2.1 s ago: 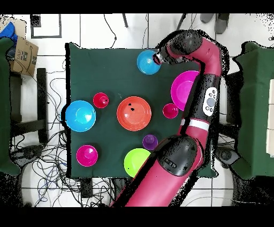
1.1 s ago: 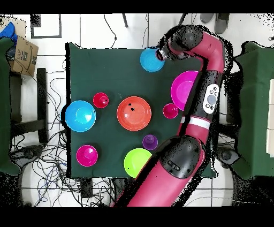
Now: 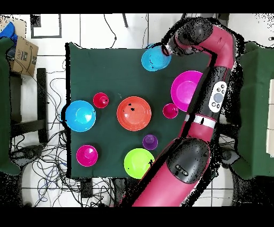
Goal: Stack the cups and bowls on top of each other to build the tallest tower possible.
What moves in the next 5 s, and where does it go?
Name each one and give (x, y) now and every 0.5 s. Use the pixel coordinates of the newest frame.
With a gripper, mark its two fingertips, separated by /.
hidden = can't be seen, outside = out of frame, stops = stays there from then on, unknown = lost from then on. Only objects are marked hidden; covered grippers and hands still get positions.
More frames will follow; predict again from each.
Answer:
translucent blue bowl: (158, 57) (156, 54) (153, 55) (153, 60) (152, 59) (151, 58) (152, 57) (152, 57) (152, 57) (153, 58) (153, 60)
gripper: (165, 50)/(165, 50) (162, 46)/(162, 46) (158, 48)/(158, 48) (158, 53)/(158, 53) (157, 54)/(157, 54) (158, 53)/(158, 53) (158, 53)/(158, 53) (158, 52)/(158, 52) (158, 53)/(158, 53) (159, 53)/(159, 53) (159, 56)/(159, 56)

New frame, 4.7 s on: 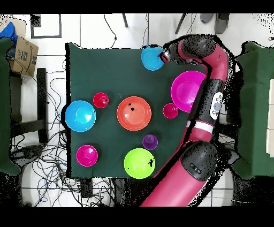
translucent blue bowl: (153, 59) (154, 60) (155, 64) (156, 71) (155, 76) (142, 72) (131, 68) (133, 64) (134, 59) (130, 56) (129, 56)
small light blue bowl: (152, 59) (153, 60) (154, 64) (155, 66) (151, 66) (138, 66) (127, 65) (119, 59) stops
gripper: (159, 54)/(159, 54) (160, 57)/(160, 57) (160, 62)/(160, 62) (161, 66)/(161, 66) (158, 70)/(158, 70) (142, 66)/(142, 66) (134, 60)/(134, 60) (138, 56)/(138, 56) (138, 50)/(138, 50) (133, 47)/(133, 47) (133, 47)/(133, 47)

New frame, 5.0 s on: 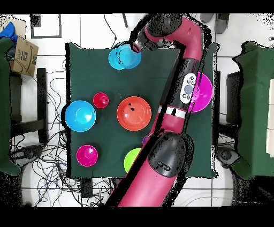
translucent blue bowl: (129, 56) (130, 54) (128, 54) (124, 55) (118, 58) (117, 59) (116, 58) (117, 60) (120, 58) stops
gripper: (133, 47)/(133, 47) (133, 46)/(133, 46) (132, 45)/(132, 45) (128, 47)/(128, 47) (123, 51)/(123, 51) (122, 52)/(122, 52) (123, 52)/(123, 52) (122, 56)/(125, 54) (122, 60)/(128, 56) stops

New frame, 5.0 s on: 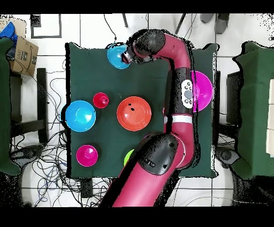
translucent blue bowl: (119, 57) (120, 57) (122, 56) (123, 56) (123, 56) (121, 58) (121, 58) (121, 58) (123, 59) (126, 60) (127, 59)
small light blue bowl: (119, 58) (120, 58) (122, 57) (122, 57) (122, 57) (121, 58) (121, 58) (121, 58) (123, 59) (125, 60) (125, 60)
gripper: (122, 60)/(128, 55) (122, 59)/(129, 55) (123, 57)/(130, 54) (124, 57)/(130, 53) (124, 57)/(130, 53) (128, 54)/(128, 54) (128, 54)/(128, 54) (128, 54)/(128, 54) (131, 54)/(131, 54) (133, 53)/(133, 53) (134, 53)/(134, 53)

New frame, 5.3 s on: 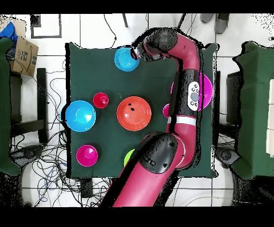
translucent blue bowl: (127, 59) (127, 59) (127, 61) (128, 60) (127, 59) (126, 59) (124, 58) (123, 57) (123, 56) (124, 58) (129, 64)
gripper: (134, 53)/(134, 53) (134, 53)/(134, 53) (134, 54)/(134, 54) (135, 53)/(135, 53) (135, 51)/(135, 51) (131, 53)/(131, 53) (131, 52)/(131, 52) (130, 52)/(130, 52) (130, 52)/(130, 52) (132, 54)/(132, 54) (137, 62)/(137, 62)

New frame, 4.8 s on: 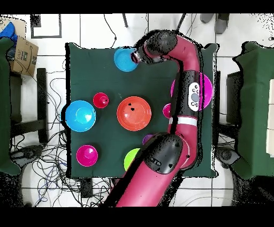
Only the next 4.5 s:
translucent blue bowl: (126, 60) (132, 69) (136, 78) (135, 78) (136, 82) (135, 82) (135, 81) (136, 81) (139, 67) (137, 61)
small light blue bowl: (125, 60) (129, 64) (131, 66) (131, 66) (131, 64) (131, 64) (131, 64) (131, 64) (127, 54) (125, 44)
gripper: (134, 58)/(134, 58) (140, 67)/(140, 67) (140, 73)/(140, 73) (141, 74)/(141, 74) (141, 77)/(143, 76) (141, 80)/(146, 76) (142, 82)/(147, 78) (139, 71)/(145, 68) (134, 52)/(140, 49) (130, 51)/(136, 48)

